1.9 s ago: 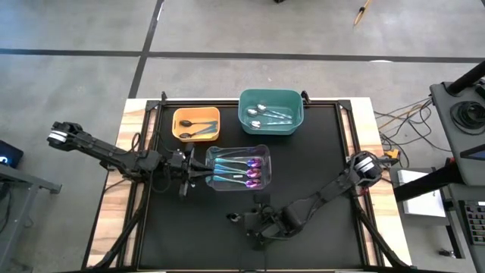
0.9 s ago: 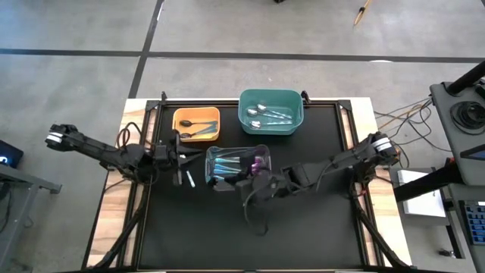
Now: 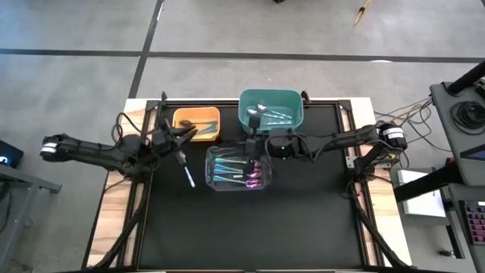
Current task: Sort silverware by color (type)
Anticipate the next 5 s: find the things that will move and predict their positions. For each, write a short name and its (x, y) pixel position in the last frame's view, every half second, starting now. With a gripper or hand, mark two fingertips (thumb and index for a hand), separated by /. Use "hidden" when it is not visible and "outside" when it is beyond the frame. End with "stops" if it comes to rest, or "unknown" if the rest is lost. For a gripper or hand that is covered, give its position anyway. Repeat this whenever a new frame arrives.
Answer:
black spoon with blue handle: (232, 143) (239, 123) (241, 123) (242, 121) (242, 121) (242, 121) (242, 121) (242, 121) (235, 118) (217, 111) (196, 111)
robot's left gripper: (196, 127)/(197, 129) (202, 117)/(203, 119) (212, 117)/(214, 121) (214, 123)/(217, 132) (219, 116)/(223, 125) (224, 115)/(228, 124) (228, 113)/(232, 120) (229, 114)/(229, 114) (228, 113)/(228, 113) (207, 107)/(207, 107) (185, 107)/(185, 107)
robot's right gripper: (226, 141)/(226, 141) (233, 121)/(233, 121) (237, 122)/(237, 122) (240, 117)/(240, 117) (237, 120)/(238, 120) (237, 118)/(237, 118) (237, 118)/(237, 118) (238, 118)/(238, 118) (237, 120)/(238, 117) (243, 112)/(244, 109) (243, 110)/(245, 107)

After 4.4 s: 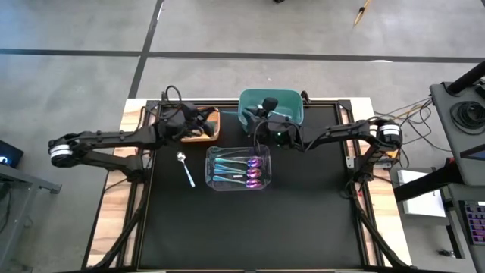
black spoon with blue handle: (221, 111) (202, 110) (196, 114) (196, 118) (196, 121) (196, 124) (196, 126) stops
robot's left gripper: (212, 107)/(212, 107) (191, 106)/(191, 106) (177, 113)/(177, 113) (183, 114)/(183, 114) (185, 115)/(185, 115) stops

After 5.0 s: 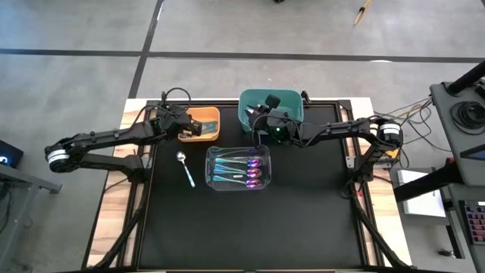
robot's left gripper: (188, 116)/(189, 116) (188, 116)/(189, 116) (187, 116)/(190, 116) (187, 116)/(189, 117) (187, 116)/(189, 117) (185, 118)/(187, 120) (182, 142)/(184, 144) (182, 160)/(184, 161) (184, 166)/(186, 166) stops
robot's right gripper: (245, 109)/(247, 106) (245, 110)/(247, 107) (245, 110)/(247, 107) (245, 110)/(247, 107) (245, 110)/(247, 107) (244, 112)/(246, 109) (242, 116)/(244, 112) (245, 123)/(247, 120) stops

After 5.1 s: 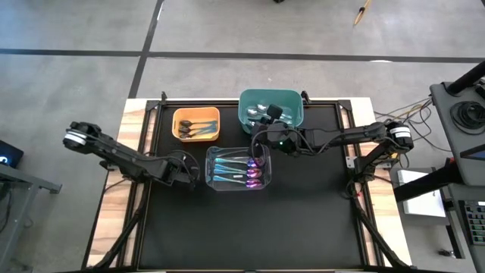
silver spoon: hidden hidden hidden hidden (183, 175) (183, 175) (185, 151) (207, 150) (219, 154) (226, 154) (234, 153)
robot's left gripper: (182, 169)/(188, 169) (182, 171)/(189, 172) (182, 173)/(186, 173) (179, 176)/(183, 177) (180, 177)/(180, 177) (181, 179)/(181, 179) (182, 157)/(182, 157) (207, 150)/(207, 150) (212, 154)/(212, 154) (216, 155)/(216, 155) (226, 154)/(226, 154)
robot's right gripper: (246, 124)/(248, 120) (246, 124)/(248, 120) (246, 124)/(248, 120) (246, 124)/(248, 121) (246, 124)/(248, 121) (247, 125)/(248, 121) (242, 133)/(243, 129) (237, 147)/(237, 143) (232, 149)/(232, 145) (230, 153)/(230, 149) (230, 154)/(230, 150)

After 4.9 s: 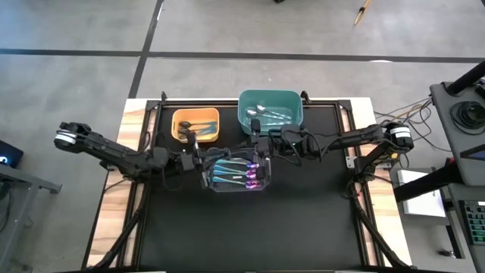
silver spoon: (234, 153) (236, 153) (236, 152) (236, 152) (236, 152) (238, 152) (238, 152) hidden hidden (267, 105) (269, 107)
robot's left gripper: (224, 154)/(224, 154) (226, 152)/(226, 152) (227, 151)/(227, 152) (226, 150)/(226, 150) (227, 154)/(227, 154) (229, 153)/(229, 153) (228, 152)/(229, 152) (218, 126)/(223, 136) (205, 109)/(212, 119) (197, 102)/(205, 111) (186, 88)/(195, 95)
robot's right gripper: (230, 154)/(230, 149) (230, 153)/(230, 149) (231, 154)/(230, 150) (235, 143)/(238, 131) (230, 156)/(229, 141) (223, 158)/(222, 145) (223, 152)/(222, 151) (224, 131)/(224, 130) (246, 102)/(246, 102) (266, 105)/(266, 104) (267, 107)/(267, 106)

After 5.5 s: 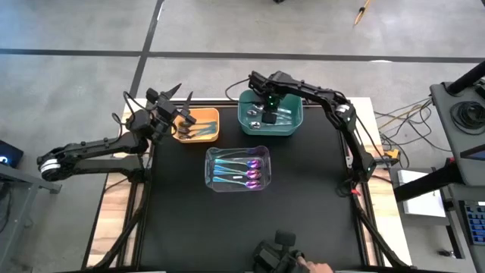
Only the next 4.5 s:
human hand: (303, 269)/(299, 259) (300, 268)/(294, 256) (300, 268)/(294, 256) (299, 267)/(293, 255) (296, 269)/(292, 258) (294, 270)/(291, 261) (293, 271)/(291, 264) outside outside outside
robot's left gripper: (182, 84)/(192, 91) (181, 83)/(191, 90) (179, 82)/(189, 89) (179, 83)/(189, 89) (179, 83)/(189, 89) (179, 83)/(189, 89) (192, 96)/(201, 104) (208, 141)/(210, 152) (194, 151)/(194, 153) (184, 156)/(184, 156)
robot's right gripper: (270, 110)/(270, 110) (265, 109)/(265, 109) (267, 113)/(267, 113) (266, 113)/(266, 113) (265, 113)/(266, 113) (266, 114)/(266, 112) (259, 117)/(259, 114) (249, 136)/(249, 134) (267, 147)/(267, 144) (287, 148)/(287, 146)

